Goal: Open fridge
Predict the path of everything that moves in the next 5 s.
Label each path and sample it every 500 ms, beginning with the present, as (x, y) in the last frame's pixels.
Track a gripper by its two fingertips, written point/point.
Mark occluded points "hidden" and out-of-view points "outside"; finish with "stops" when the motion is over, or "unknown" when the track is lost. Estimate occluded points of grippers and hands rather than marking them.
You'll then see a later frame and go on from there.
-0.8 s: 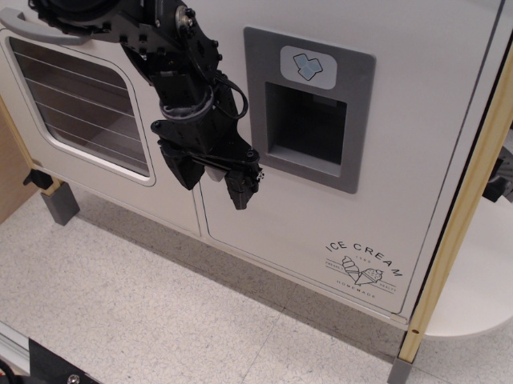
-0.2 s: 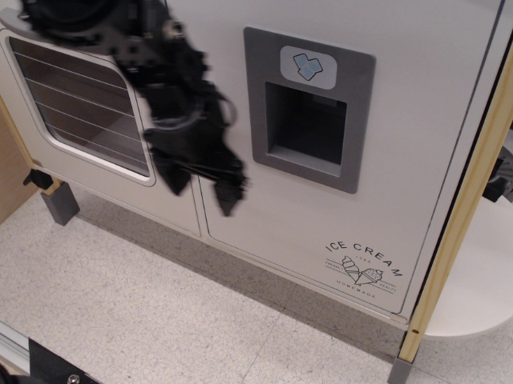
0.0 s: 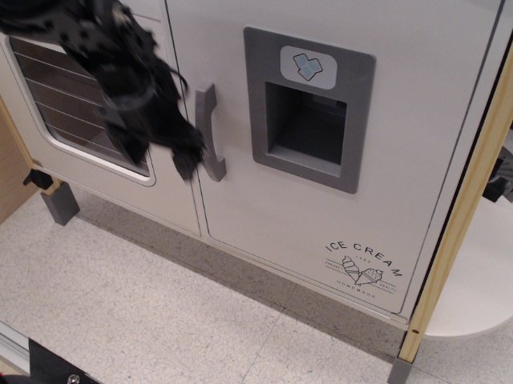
white toy fridge door: (329, 134) (329, 134) (329, 134) (329, 134) (317, 138) (305, 142) (306, 142) (306, 142) (306, 142) (306, 142) (300, 144)
black robot gripper: (137, 164)/(187, 180) (153, 147)/(202, 162) (180, 140)/(227, 158) (190, 139)/(213, 146) (178, 163)/(196, 169) (150, 176)/(174, 184) (81, 186)/(130, 204) (23, 176)/(80, 181) (45, 159)/(103, 151) (74, 140)/(130, 125) (72, 155)/(129, 142)

